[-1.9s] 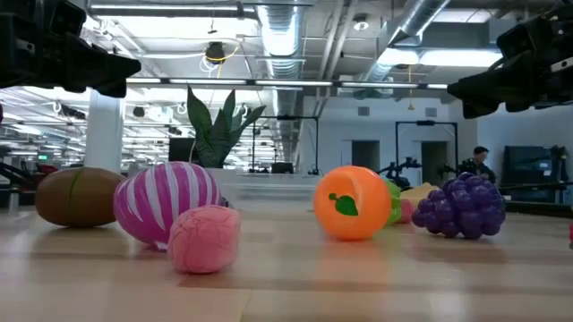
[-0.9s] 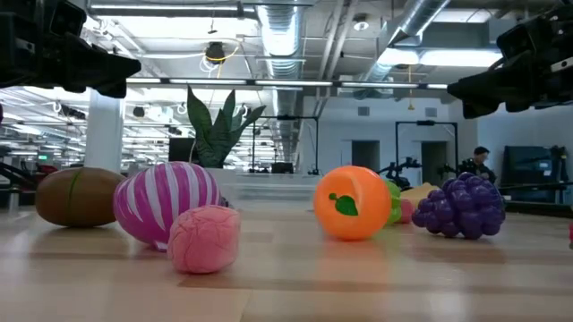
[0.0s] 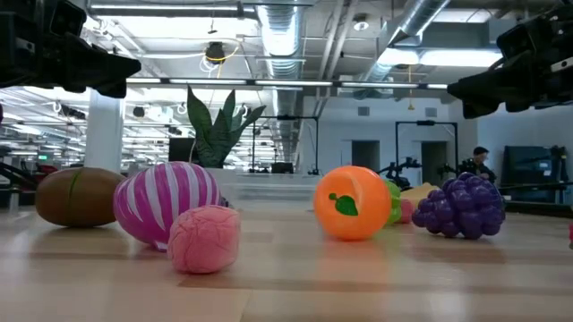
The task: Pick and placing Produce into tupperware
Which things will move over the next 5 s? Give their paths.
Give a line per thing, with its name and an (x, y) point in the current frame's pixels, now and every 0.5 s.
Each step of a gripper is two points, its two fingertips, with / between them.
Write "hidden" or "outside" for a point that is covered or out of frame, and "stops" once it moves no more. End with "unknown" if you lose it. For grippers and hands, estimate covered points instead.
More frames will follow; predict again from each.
robot's left gripper: (141, 69)/(141, 69) (140, 63)/(140, 63) (140, 69)/(140, 69) (144, 79)/(144, 79) (147, 88)/(147, 88) (155, 93)/(154, 91) (162, 101)/(159, 99) (163, 120)/(154, 117) (197, 85)/(195, 69) (214, 121)/(223, 106) (216, 133)/(229, 127)
robot's right gripper: (460, 86)/(448, 92) (458, 80)/(447, 88) (455, 83)/(445, 93) (459, 75)/(447, 85) (472, 35)/(457, 44) (469, 47)/(455, 56) (468, 59)/(454, 65) (447, 99)/(440, 104) (444, 105)/(439, 111) (458, 88)/(449, 99) (463, 99)/(449, 114)

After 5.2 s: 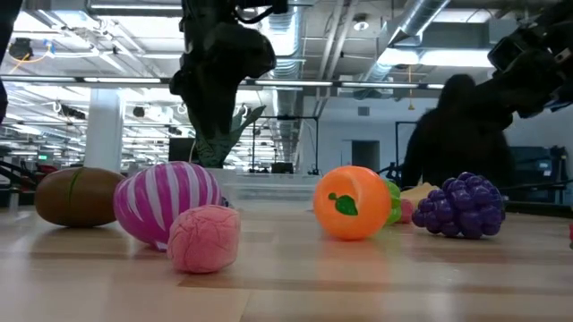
dark purple toy eggplant: (206, 201) (206, 201) (206, 201) (206, 201) hidden hidden hidden (220, 202) (225, 198) (229, 180) (245, 120)
robot's left gripper: (208, 139)/(221, 135) (207, 141)/(229, 138) (197, 168)/(224, 164) (194, 187)/(221, 183) (201, 196)/(229, 191) (199, 222)/(227, 220) (199, 222)/(223, 221) (204, 218)/(218, 218) (213, 208)/(225, 207) (222, 185)/(233, 182) (242, 122)/(251, 117)

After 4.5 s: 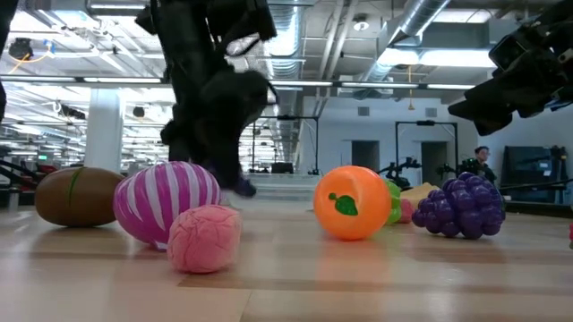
dark purple toy eggplant: (229, 180) (245, 120) (260, 125) (269, 140) (270, 163) (263, 184) (255, 195) stops
robot's left gripper: (222, 185)/(233, 182) (242, 122)/(251, 117) (257, 127)/(264, 125) (267, 151)/(272, 149) (268, 170)/(272, 170) (266, 170)/(271, 170) (265, 161)/(270, 160) (240, 102)/(236, 97) (178, 90)/(168, 85) (130, 104)/(110, 100) (115, 138)/(92, 144)

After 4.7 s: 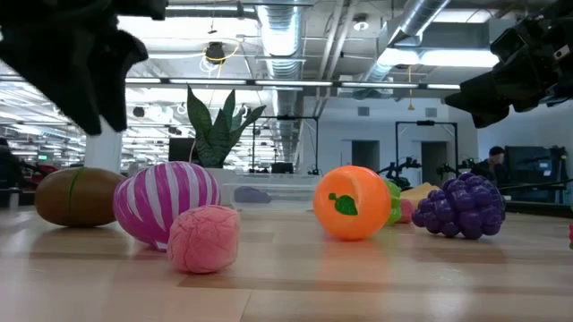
brown toy kiwi: (81, 197) (81, 197) (92, 196) (89, 196) (87, 197) (78, 197) (71, 196) (73, 196) (73, 196) (74, 195) (97, 172)
robot's left gripper: (123, 132)/(100, 136) (115, 139)/(90, 143) (109, 170)/(84, 177) (117, 182)/(94, 187) (114, 188)/(93, 190) (115, 189)/(93, 190) (113, 192)/(82, 194) (103, 192)/(73, 195) (98, 198)/(68, 199) (93, 198)/(69, 199) (113, 179)/(90, 178)

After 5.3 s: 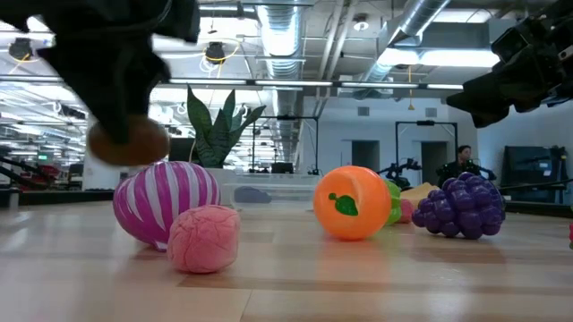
brown toy kiwi: (128, 141) (217, 107) (275, 115) (290, 117) (290, 175) (289, 182) (294, 193) stops
robot's left gripper: (145, 140)/(128, 140) (227, 105)/(222, 111) (276, 113)/(277, 116) (288, 118)/(292, 118) (289, 174)/(293, 177) (286, 177)/(291, 180) (287, 177)/(293, 180) (288, 176)/(293, 180) (277, 139)/(282, 138) (225, 109)/(222, 100) (185, 83)/(176, 70)
robot's right gripper: (465, 88)/(448, 103) (465, 88)/(448, 103) (465, 89)/(448, 103) (464, 89)/(448, 103) (466, 96)/(450, 109) (466, 96)/(449, 109) (467, 96)/(449, 110) (467, 95)/(449, 110) (467, 95)/(449, 110) (467, 98)/(450, 113) (453, 98)/(440, 112)

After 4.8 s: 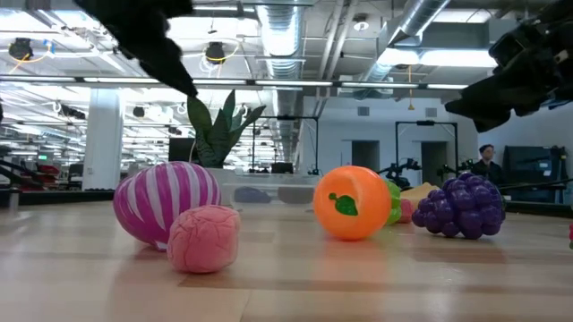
robot's left gripper: (196, 94)/(190, 84) (172, 89)/(159, 76) (154, 98)/(137, 86) (149, 97)/(129, 85) stops
robot's right gripper: (462, 94)/(446, 109) (439, 119)/(431, 127) (400, 136)/(396, 139) (375, 155)/(372, 158) (371, 181)/(369, 182) (367, 187)/(364, 189) (368, 206)/(365, 207) (362, 204)/(360, 205) stops

